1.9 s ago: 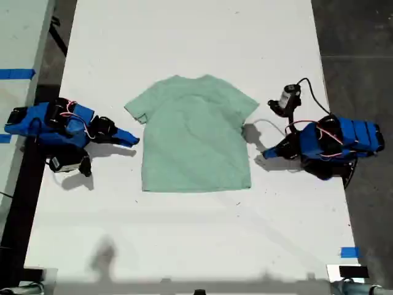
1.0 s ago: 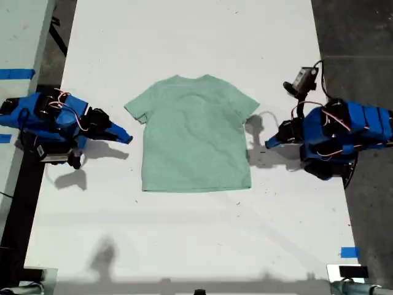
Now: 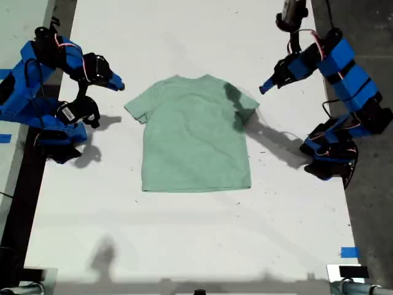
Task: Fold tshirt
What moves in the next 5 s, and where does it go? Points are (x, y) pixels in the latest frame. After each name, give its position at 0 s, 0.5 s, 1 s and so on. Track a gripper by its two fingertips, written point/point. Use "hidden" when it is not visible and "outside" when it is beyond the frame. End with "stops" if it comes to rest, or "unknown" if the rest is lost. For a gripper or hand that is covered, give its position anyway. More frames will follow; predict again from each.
green t-shirt: (195, 133) (195, 133) (196, 132) (204, 128) (205, 128) (201, 133) (201, 133) (201, 133) (201, 133) (201, 133) (197, 132)
robot's left gripper: (119, 89)/(121, 88) (120, 89)/(126, 88) (122, 89)/(128, 88) (123, 92)/(129, 91) (124, 93)/(130, 92) (125, 95)/(133, 93) (124, 94)/(134, 91) (124, 91)/(138, 89) (126, 94)/(141, 93) (135, 97)/(149, 97) (138, 101)/(152, 101)
robot's right gripper: (277, 85)/(266, 88) (267, 88)/(252, 94) (258, 97)/(248, 102) (260, 88)/(259, 88) (235, 82)/(234, 82) (208, 120)/(198, 126) (227, 97)/(215, 105) (251, 97)/(240, 104) (255, 99)/(244, 106) (259, 102)/(248, 109) (265, 105)/(254, 111)

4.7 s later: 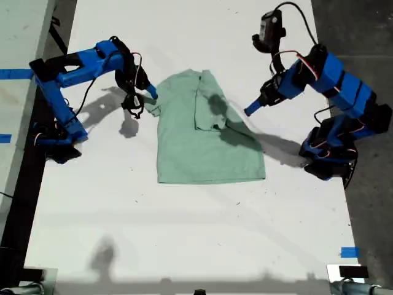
green t-shirt: (201, 133) (195, 132) (188, 131) (186, 131) (189, 132) (190, 133) (190, 133) (190, 133) (193, 133) (197, 133) (201, 133)
robot's left gripper: (137, 98)/(151, 98) (143, 98)/(147, 98) (128, 93)/(128, 93) (162, 87)/(163, 87) (189, 89)/(197, 89) (174, 90)/(187, 90) (158, 117)/(171, 117) (148, 123)/(161, 123) (145, 124)/(157, 124) stops
robot's right gripper: (261, 103)/(251, 109) (266, 106)/(256, 112) (270, 108)/(259, 114) (270, 109)/(262, 114) (273, 113)/(266, 116) (268, 117)/(261, 121) (257, 126)/(251, 130) (251, 131)/(242, 137) (251, 136)/(240, 143) (246, 135)/(244, 136) (251, 137)/(251, 137)

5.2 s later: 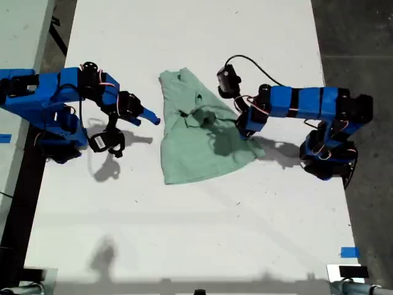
green t-shirt: (202, 133) (192, 132) (187, 131) (187, 131) (187, 131) (185, 131) (173, 130) stops
robot's left gripper: (142, 124)/(154, 123) (141, 126)/(154, 125) (140, 126)/(152, 125) (137, 132)/(149, 131) (145, 138)/(158, 139) (155, 143)/(160, 143) (135, 130)/(135, 130) (164, 139)/(164, 139) (163, 139)/(175, 142) (149, 132)/(163, 134) (129, 143)/(137, 144)
robot's right gripper: (247, 136)/(246, 136) (213, 151)/(211, 153) (220, 144)/(208, 153) (242, 129)/(231, 136) (248, 129)/(237, 135) (255, 132)/(244, 138) (254, 133)/(244, 138) (253, 132)/(243, 138) (253, 133)/(243, 139) (251, 137)/(241, 142) (214, 154)/(205, 161)

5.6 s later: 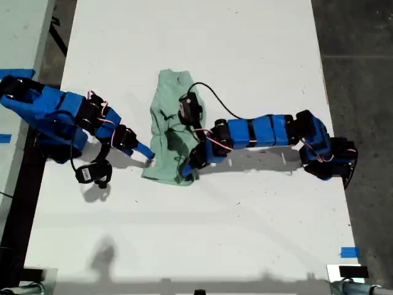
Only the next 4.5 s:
green t-shirt: (176, 130) (176, 129) (177, 139) (181, 155) (184, 147) (185, 129) (183, 111) (182, 107) stops
robot's left gripper: (133, 155)/(148, 157) (139, 161)/(153, 166) (155, 173)/(155, 173) (167, 197)/(167, 197) (170, 170)/(171, 170) (172, 120)/(173, 120) (139, 51)/(150, 45) (122, 71)/(130, 65) (141, 145)/(141, 144) (132, 155)/(133, 154)
robot's right gripper: (199, 164)/(186, 172) (198, 167)/(189, 173) (199, 171)/(197, 171) (219, 192)/(218, 193) (205, 157)/(204, 158) (199, 120)/(197, 121) (216, 68)/(202, 71) (264, 77)/(252, 78) (267, 137)/(267, 137) (265, 152)/(264, 152)

